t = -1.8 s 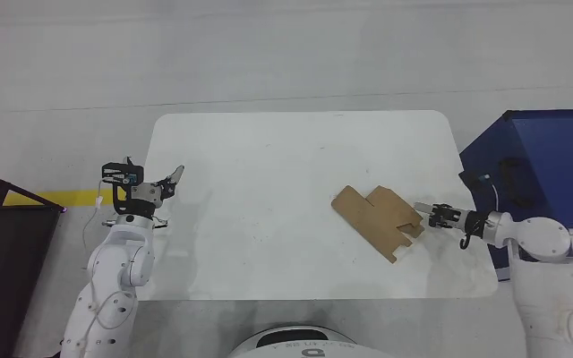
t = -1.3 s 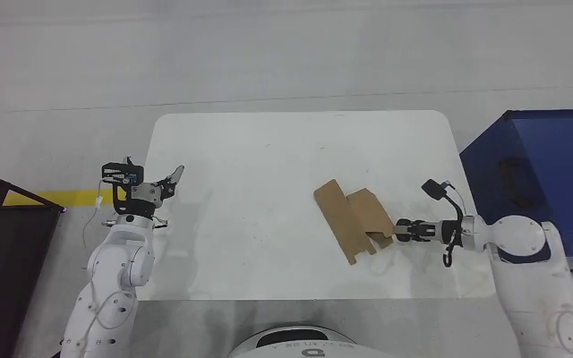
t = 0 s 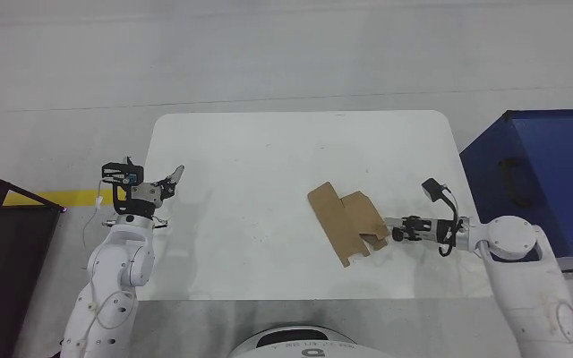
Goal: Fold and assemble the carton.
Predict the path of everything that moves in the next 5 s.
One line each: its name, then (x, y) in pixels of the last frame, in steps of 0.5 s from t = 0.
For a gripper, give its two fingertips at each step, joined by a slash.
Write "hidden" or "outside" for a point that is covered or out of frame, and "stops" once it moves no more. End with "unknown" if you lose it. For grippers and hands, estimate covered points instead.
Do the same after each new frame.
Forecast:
brown cardboard carton: (348, 223) (350, 219) (352, 215) (395, 153) (403, 128) (379, 126) (349, 128) (319, 129) (330, 106) (381, 88) (376, 95)
robot's left gripper: (126, 160)/(185, 167) (126, 160)/(185, 167) (126, 160)/(185, 167) (126, 160)/(185, 167) (126, 160)/(185, 167) (126, 160)/(185, 167) (126, 160)/(185, 167) (126, 160)/(185, 167) (126, 160)/(185, 167) (126, 160)/(185, 167) (138, 161)/(194, 169)
robot's right gripper: (383, 220)/(393, 229) (368, 220)/(382, 229) (372, 216)/(372, 216) (443, 158)/(442, 158) (442, 161)/(442, 161) (373, 151)/(372, 152) (370, 123)/(369, 124) (352, 150)/(351, 151) (360, 133)/(360, 133) (420, 108)/(419, 108) (413, 116)/(412, 116)

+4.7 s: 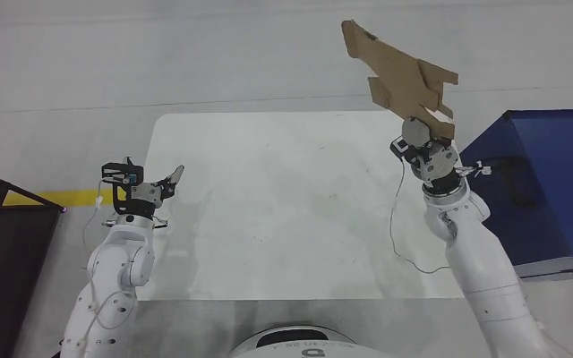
brown cardboard carton: (405, 81) (356, 104) (315, 114) (311, 118) (303, 131) (285, 150) (273, 156) (272, 156) (268, 158) (264, 161) (266, 163)
robot's left gripper: (126, 160)/(185, 167) (201, 168)/(234, 177) (259, 149)/(263, 167) (286, 144)/(290, 157) (287, 151)/(287, 151) (252, 150)/(252, 151) (249, 155)/(249, 155) (249, 158)/(250, 158) (254, 163)/(254, 164) (249, 157)/(249, 158) (248, 160)/(248, 160)
robot's right gripper: (416, 114)/(415, 114) (371, 134)/(371, 134) (336, 145)/(336, 145) (331, 148)/(331, 148) (330, 153)/(329, 156) (408, 101)/(364, 158) (321, 147)/(304, 218) (316, 154)/(301, 222) (302, 158)/(289, 223) (281, 165)/(281, 224) (287, 160)/(286, 217)

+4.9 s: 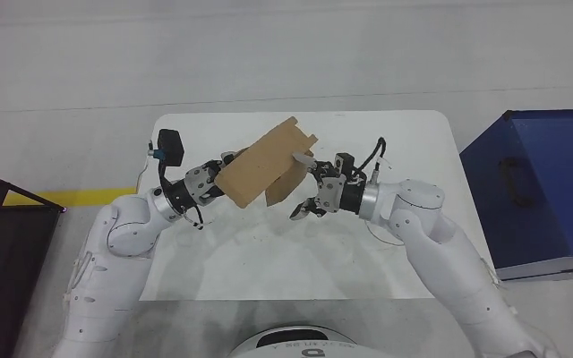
brown cardboard carton: (266, 163) (264, 163) (261, 145) (271, 118) (285, 97) (303, 99) (309, 104) (311, 111) (309, 115) (303, 124) (292, 138)
robot's left gripper: (248, 159)/(248, 160) (247, 162)/(248, 162) (242, 145)/(242, 145) (243, 124)/(243, 124) (256, 106)/(255, 105) (279, 108)/(279, 107) (284, 110)/(284, 109) (284, 117)/(283, 116) (285, 127)/(284, 127) (285, 131)/(285, 130) (275, 134)/(274, 133)
robot's right gripper: (295, 150)/(288, 210) (285, 154)/(282, 213) (315, 124)/(299, 183) (367, 109)/(340, 164) (383, 106)/(357, 151) (385, 112)/(349, 152) (372, 113)/(341, 144) (372, 121)/(346, 144) (362, 124)/(341, 144) (354, 131)/(342, 144) (326, 145)/(326, 146)

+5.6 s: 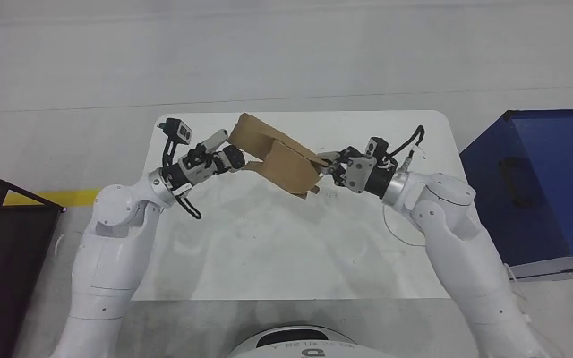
brown cardboard carton: (279, 156) (283, 169) (283, 178) (279, 177) (275, 171) (269, 149) (280, 139) (292, 140) (291, 138) (293, 139) (317, 144)
robot's left gripper: (243, 155)/(225, 132) (221, 148)/(203, 145) (263, 188)/(258, 187) (286, 185)/(287, 187) (277, 164)/(277, 164) (258, 134)/(257, 134) (276, 118)/(276, 117) (281, 120)/(281, 119) (280, 118)/(279, 118) (276, 117)/(275, 117) (309, 122)/(308, 122)
robot's right gripper: (315, 153)/(315, 154) (311, 156)/(311, 157) (308, 154)/(307, 155) (300, 158)/(300, 158) (338, 121)/(321, 160) (368, 104)/(337, 162) (380, 108)/(359, 161) (374, 105)/(355, 157) (373, 104)/(354, 157) (360, 100)/(355, 146) (349, 115)/(359, 147)

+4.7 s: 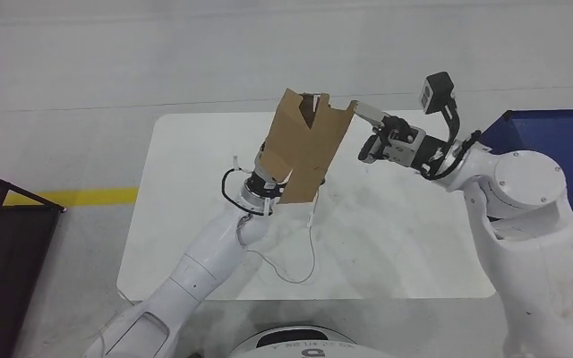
brown cardboard carton: (304, 143) (320, 146) (319, 148) (313, 149) (307, 150) (302, 146) (300, 141) (305, 143) (306, 144) (306, 145) (310, 150)
robot's left gripper: (293, 122)/(293, 121) (316, 125)/(316, 125) (318, 128)/(318, 128) (315, 127)/(315, 126) (314, 124)/(313, 123) (300, 114)/(299, 114) (302, 115)/(302, 115) (308, 116)/(307, 115) (304, 111)/(304, 111) (308, 118)/(308, 117) (315, 126)/(314, 125)
robot's right gripper: (357, 105)/(358, 144) (346, 117)/(358, 148) (361, 107)/(373, 142) (333, 137)/(357, 159) (304, 139)/(336, 158) (318, 105)/(344, 136) (353, 101)/(361, 142) (327, 115)/(343, 150) (342, 95)/(350, 136) (335, 117)/(353, 144) (353, 104)/(376, 120)

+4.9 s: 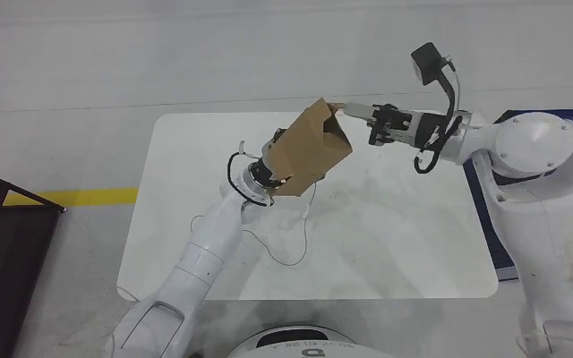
brown cardboard carton: (310, 149) (310, 158) (311, 163) (312, 165) (314, 167) (312, 166) (308, 160) (305, 158) (309, 161) (312, 163) (313, 162)
robot's left gripper: (313, 122)/(312, 122) (317, 132)/(316, 132) (317, 134)/(316, 133) (316, 139)/(316, 138) (319, 144)/(319, 143) (318, 142)/(318, 141) (312, 135)/(312, 135) (310, 132)/(310, 131) (316, 135)/(316, 134) (319, 135)/(318, 134) (321, 135)/(321, 134)
robot's right gripper: (344, 108)/(366, 128) (332, 139)/(374, 132) (323, 145)/(367, 137) (366, 114)/(391, 129) (345, 138)/(378, 134) (322, 157)/(364, 147) (323, 150)/(363, 144) (357, 108)/(387, 121) (329, 127)/(367, 128) (334, 136)/(370, 133) (331, 150)/(368, 141)

